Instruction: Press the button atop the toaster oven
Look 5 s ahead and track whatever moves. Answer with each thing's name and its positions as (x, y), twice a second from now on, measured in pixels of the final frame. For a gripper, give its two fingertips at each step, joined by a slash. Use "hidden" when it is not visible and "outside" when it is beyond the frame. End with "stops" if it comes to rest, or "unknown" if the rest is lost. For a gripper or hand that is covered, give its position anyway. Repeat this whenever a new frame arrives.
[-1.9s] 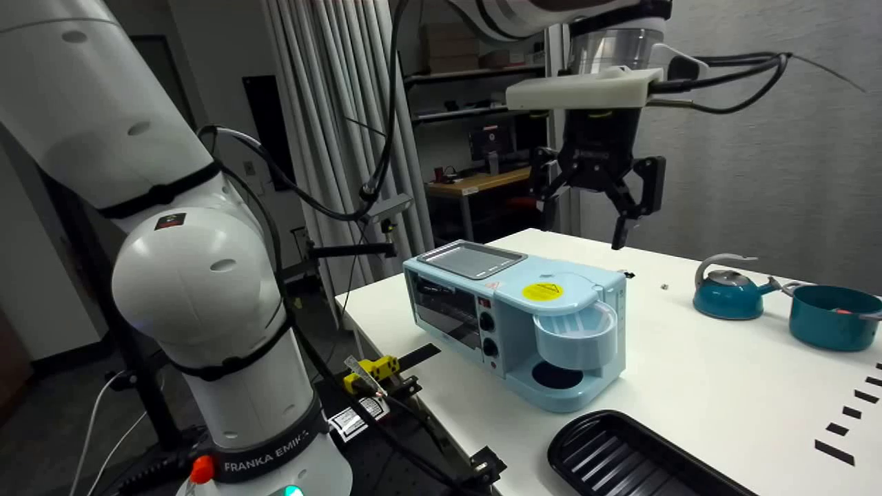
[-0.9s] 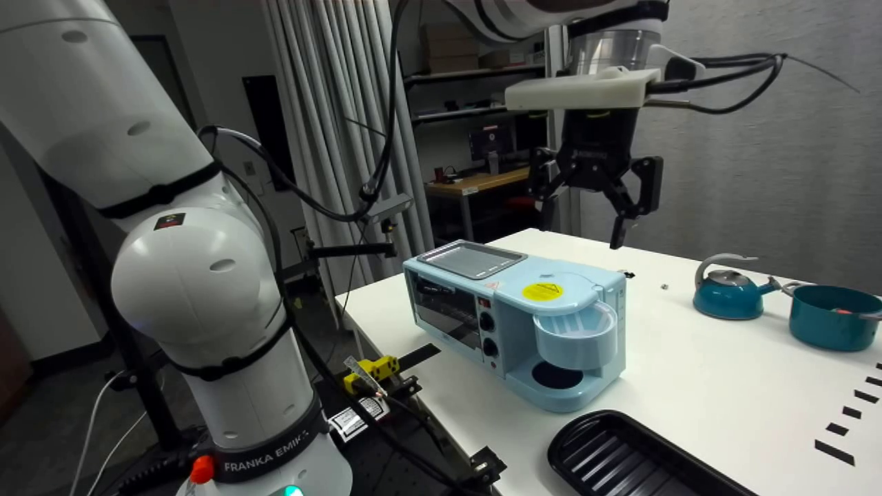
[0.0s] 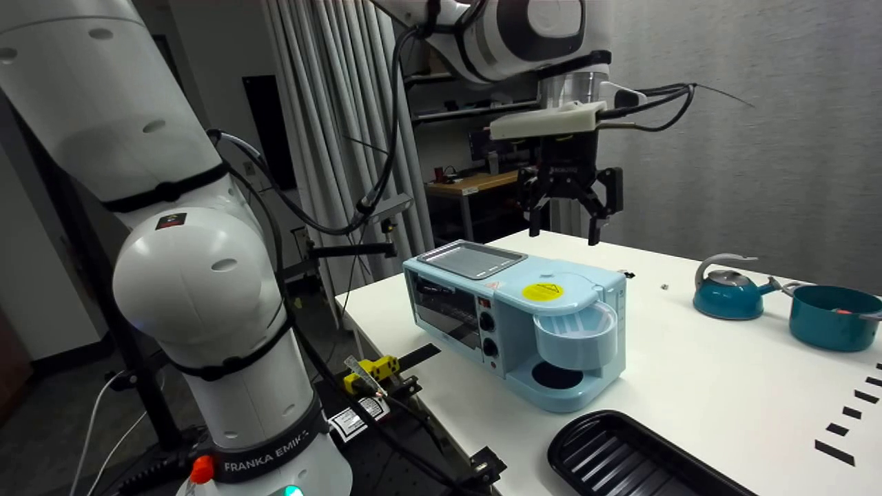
gripper: (592, 244)/(537, 237) (586, 249)/(540, 242) (584, 250)/(539, 243) (583, 251)/(539, 244) (577, 249)/(537, 242) (571, 251)/(540, 242) (559, 258)/(549, 254) (549, 259)/(549, 259) (547, 267)/(547, 267) (552, 271)/(552, 271) (559, 276)/(559, 276)

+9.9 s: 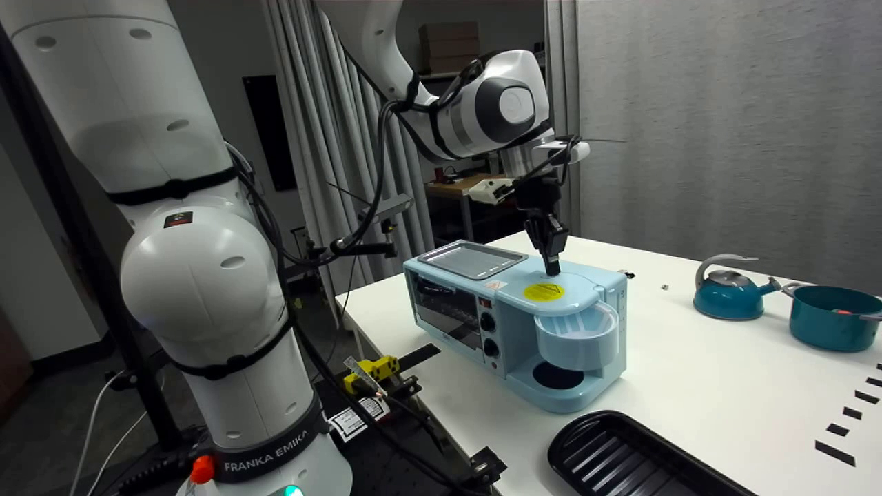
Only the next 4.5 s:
gripper: (553, 272)/(553, 272) (553, 272)/(553, 272) (554, 270)/(553, 270) (553, 262)/(553, 262) (545, 236)/(545, 236) (540, 215)/(539, 215) (543, 211)/(529, 211) (546, 206)/(515, 207) stops

